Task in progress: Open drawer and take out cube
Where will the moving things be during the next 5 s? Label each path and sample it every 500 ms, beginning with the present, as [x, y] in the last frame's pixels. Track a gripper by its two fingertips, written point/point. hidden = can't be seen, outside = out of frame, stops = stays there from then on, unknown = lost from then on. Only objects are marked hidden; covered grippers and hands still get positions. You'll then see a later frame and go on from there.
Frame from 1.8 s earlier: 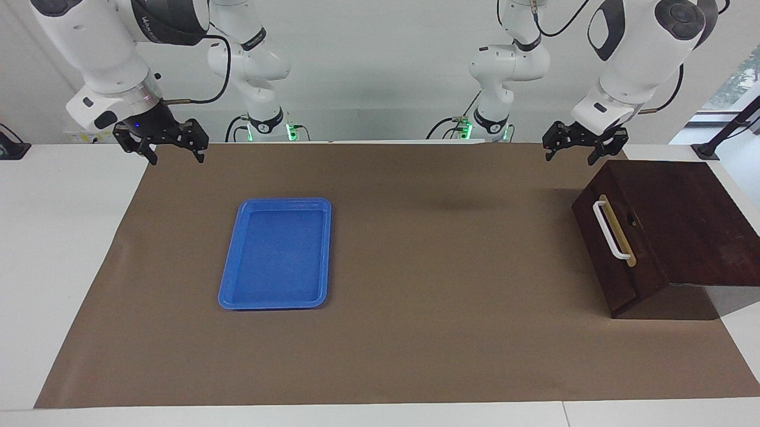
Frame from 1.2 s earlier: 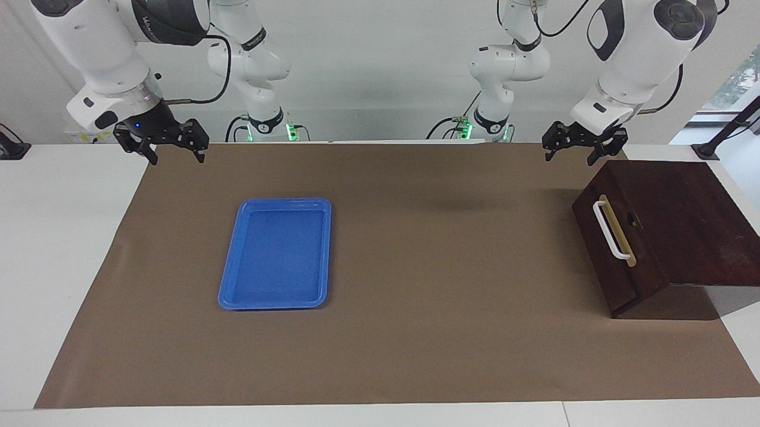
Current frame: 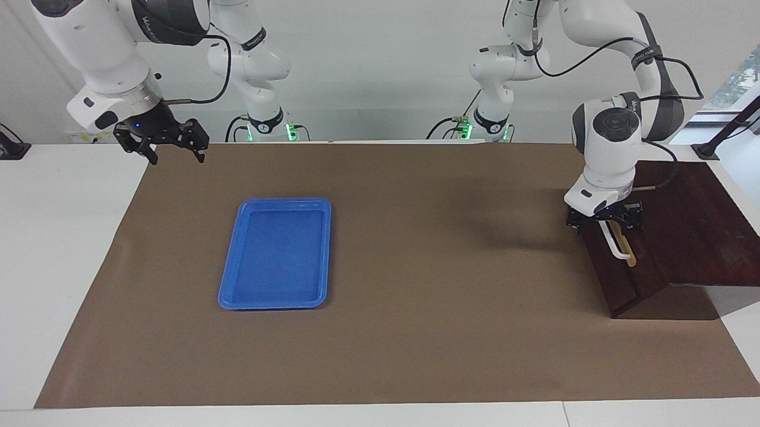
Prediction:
yellow cube: hidden hidden [636, 231] [611, 231] [597, 231] stops
wooden drawer with white handle: [655, 234] [655, 234] [650, 234] [624, 233] [610, 232] stops
robot's left gripper: [581, 233]/[622, 232] [575, 239]/[614, 238] [560, 242]/[598, 240] [530, 239]/[567, 238] [524, 233]/[561, 232] [527, 213]/[566, 209] [584, 216]/[606, 194] [618, 230]/[616, 200] [621, 243]/[611, 213] [612, 246]/[600, 216] [609, 246]/[598, 217]

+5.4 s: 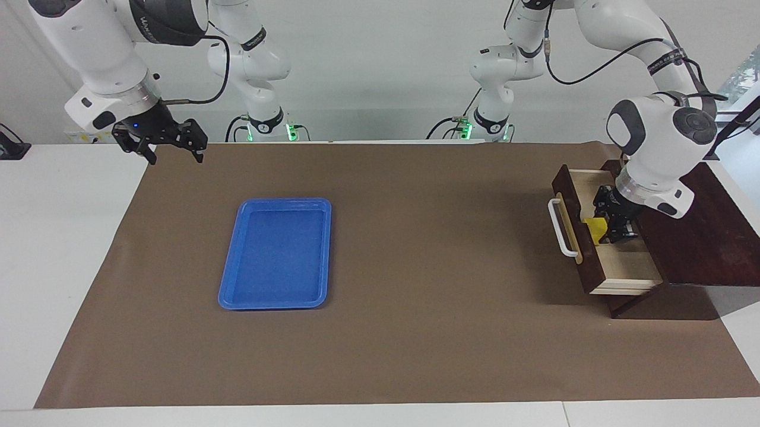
yellow cube: [597, 229] [597, 218] [521, 206] [444, 189] [432, 190] [427, 193] [426, 193] [426, 193] [424, 193] [423, 192] [411, 201]
robot's left gripper: [604, 242]/[596, 224] [614, 227]/[604, 208] [541, 217]/[531, 197] [456, 199]/[447, 180] [440, 202]/[432, 184] [440, 204]/[432, 186] [439, 205]/[432, 188] [439, 206]/[431, 189] [436, 205]/[429, 187] [438, 206]/[430, 186] [459, 214]/[450, 184]
robot's right gripper: [155, 161]/[199, 160] [155, 161]/[198, 160] [177, 159]/[215, 164] [248, 177]/[270, 194] [331, 200]/[340, 228] [397, 195]/[404, 226] [415, 186]/[426, 216] [416, 183]/[428, 212] [418, 193]/[425, 211] [418, 193]/[424, 211] [410, 198]/[416, 216]

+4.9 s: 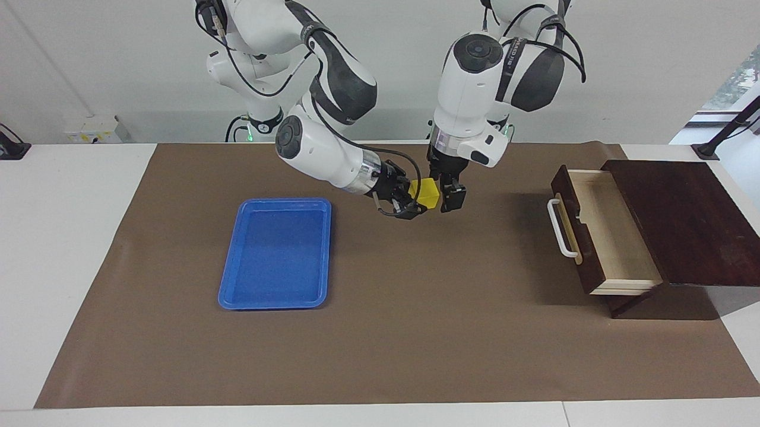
yellow cube: [424, 193] [367, 224] [311, 248] [297, 260] [298, 268] stops
wooden drawer with white handle: [610, 232] [610, 232] [610, 232] [623, 233] [640, 233] [654, 234] stops
robot's left gripper: [453, 214]/[442, 183] [495, 216]/[488, 188] [543, 228]/[537, 200] [575, 236]/[571, 207] [611, 238]/[607, 208] [617, 237]/[614, 208] [613, 238]/[611, 209] [566, 233]/[569, 204] [548, 187]/[565, 163] [571, 163]/[602, 152] [554, 161]/[588, 152]
robot's right gripper: [415, 194]/[421, 212] [360, 224]/[362, 243] [307, 245]/[308, 264] [293, 265]/[292, 283] [298, 268]/[298, 286] [299, 266]/[300, 284] [297, 259]/[297, 289] [276, 240]/[277, 271] [231, 201]/[251, 220] [188, 171]/[228, 173] [182, 143]/[225, 143]

